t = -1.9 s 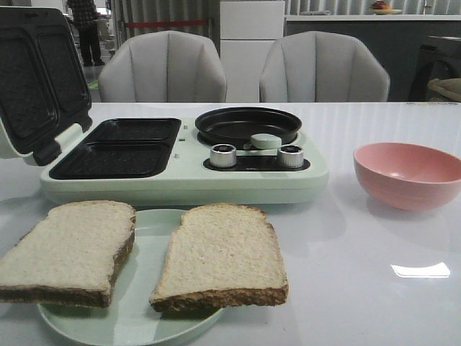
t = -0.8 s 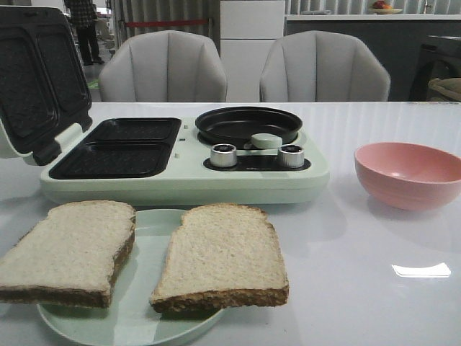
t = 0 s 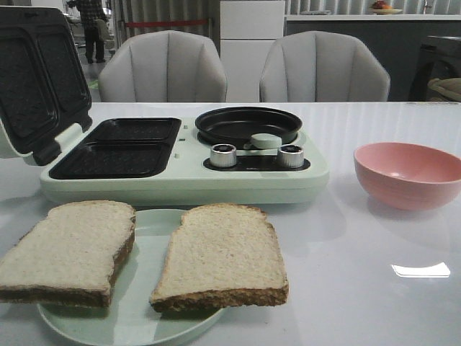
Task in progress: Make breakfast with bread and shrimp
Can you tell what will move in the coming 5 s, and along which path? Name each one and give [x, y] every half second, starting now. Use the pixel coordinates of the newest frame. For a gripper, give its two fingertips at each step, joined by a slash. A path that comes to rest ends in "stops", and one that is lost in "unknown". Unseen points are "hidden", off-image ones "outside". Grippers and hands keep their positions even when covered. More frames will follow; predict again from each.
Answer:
bread slice: [70, 252] [70, 252] [70, 252] [70, 252] [70, 252] [70, 252] [70, 252] [70, 252] [73, 250] [88, 238] [102, 204]
left gripper: outside outside outside outside outside outside outside [22, 227]/[18, 288] [44, 228]/[41, 273] [56, 228]/[54, 252] [61, 193]/[59, 217]

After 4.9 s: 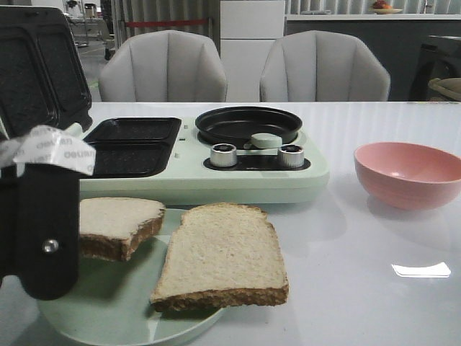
bread slice: [99, 227] [112, 122] [116, 29] [138, 41] [149, 69] [138, 93] [137, 109] [137, 117] [137, 119] stops
left gripper: [61, 216]/[59, 239] [61, 111]/[60, 138] [66, 16]/[66, 45] [105, 28]/[104, 53] [128, 57]/[126, 79] [121, 83]/[119, 103] [124, 97]/[122, 120] [124, 95]/[121, 128] outside outside outside

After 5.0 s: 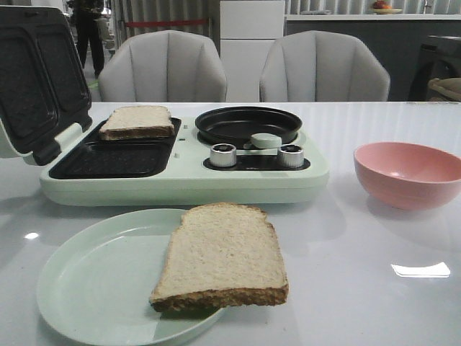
bread slice: [222, 257] [222, 257] [222, 257] [222, 257] [222, 257] [222, 257] [222, 257] [219, 258] [218, 250] [219, 210] [177, 186]
right gripper: outside outside outside [416, 159]/[460, 198] [294, 184]/[350, 218] [259, 197]/[309, 237] [234, 210]/[284, 253] [230, 227]/[266, 259] [239, 230]/[258, 246] [232, 179]/[250, 193] [191, 155]/[208, 169]

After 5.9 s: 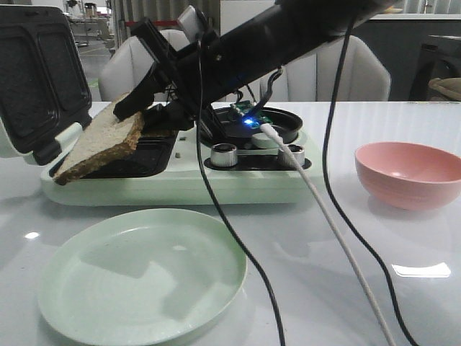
bread slice: [102, 142] [103, 146] [108, 153] [113, 160] stops
right gripper: [118, 112]/[131, 127] [118, 115]/[139, 133] [138, 99]/[171, 120] [181, 71]/[220, 81] outside outside outside outside outside outside outside

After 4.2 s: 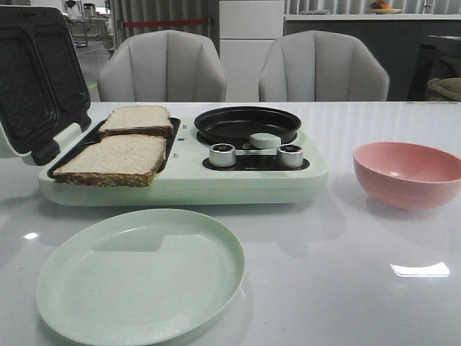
mint green sandwich maker lid: [37, 84] [37, 84] [37, 84] [37, 84] [91, 113] [117, 128] stops
left gripper: outside outside outside outside [63, 45]/[48, 54] [94, 46]/[78, 55] [130, 31]/[114, 41] outside outside outside outside

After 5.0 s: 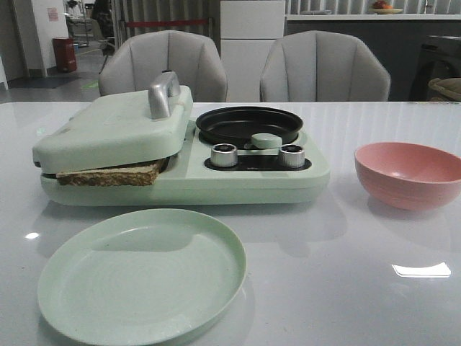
pink bowl: [411, 175] [411, 175] [411, 175] [411, 175] [403, 172] [402, 164] [355, 105] [301, 64] [283, 38] [274, 21] [268, 10]
orange shrimp: hidden hidden hidden hidden hidden hidden [324, 89] [304, 84] [284, 63] [273, 45] [267, 30]
right gripper: outside outside outside [426, 156]/[455, 160] [428, 162]/[449, 166] [433, 157]/[448, 161] [383, 90]/[397, 94] [300, 33]/[322, 39] [270, 19]/[291, 22] outside outside

